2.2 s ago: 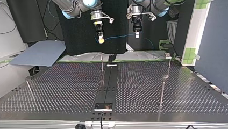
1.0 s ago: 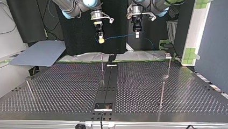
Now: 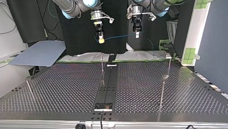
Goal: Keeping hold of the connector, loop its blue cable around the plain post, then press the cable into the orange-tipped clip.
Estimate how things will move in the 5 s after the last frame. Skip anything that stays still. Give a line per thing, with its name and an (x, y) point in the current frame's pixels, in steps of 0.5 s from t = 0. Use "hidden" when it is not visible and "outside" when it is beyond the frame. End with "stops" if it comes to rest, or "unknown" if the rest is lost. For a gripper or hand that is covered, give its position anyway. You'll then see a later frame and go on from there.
blue cable with connector: (129, 35) (129, 35) (129, 34) (132, 32) (133, 32) (134, 36) (135, 40) (137, 47) (140, 57) (147, 69) (154, 81)
robot's left gripper: (137, 37) (137, 37) (138, 36) (138, 35) (138, 34) (137, 36) (140, 43) (144, 50) (152, 60) (169, 72) (194, 89)
robot's right gripper: (102, 41) (102, 41) (102, 41) (103, 41) (111, 33) (109, 31) (110, 40) (108, 53) (109, 64) (105, 74) (104, 82)

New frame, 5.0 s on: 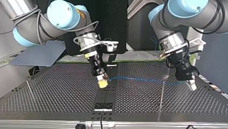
blue cable with connector: (154, 81) (156, 92) (156, 94) (152, 93) (147, 91) (145, 88) (144, 85) (141, 80) (140, 77) (138, 75) (137, 74)
robot's left gripper: (194, 89) (197, 104) (197, 104) (180, 98) (169, 95) (169, 93) (166, 92) (165, 91) stops
robot's right gripper: (104, 82) (107, 88) (110, 93) (112, 90) (113, 83) (114, 75) (115, 70) (115, 60) (113, 51) (107, 44) (102, 40)

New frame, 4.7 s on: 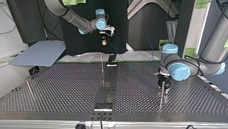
robot's left gripper: (164, 90) (164, 90) (164, 90) (164, 90) (165, 90) (165, 90) (165, 90) (166, 90) (166, 85) (171, 84) (172, 81)
robot's right gripper: (105, 42) (101, 39) (100, 40) (97, 41) (94, 39) (89, 40) (88, 43) (89, 40) stops

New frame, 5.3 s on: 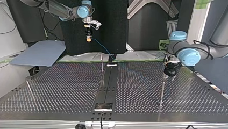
robot's left gripper: (169, 78) (169, 75) (169, 73) (177, 77) (186, 80) (177, 81) (157, 77) (164, 77) (165, 78) (166, 77) (172, 76)

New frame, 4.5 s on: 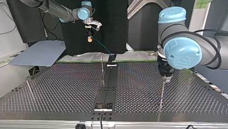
robot's left gripper: (166, 77) (172, 76) (169, 78) (158, 84) (140, 81) (139, 81) (146, 82) (146, 81) (145, 80) (144, 77) (138, 73)

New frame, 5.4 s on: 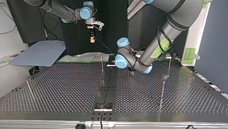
robot's left gripper: (134, 72) (125, 63) (115, 52) (109, 49) (103, 50) (103, 54) (108, 54) (109, 56) (109, 58) (112, 60) (113, 65)
robot's right gripper: (93, 40) (95, 40) (95, 40) (95, 41) (95, 41) (94, 42) (93, 43) (89, 47) (86, 50) (85, 52) (84, 57)

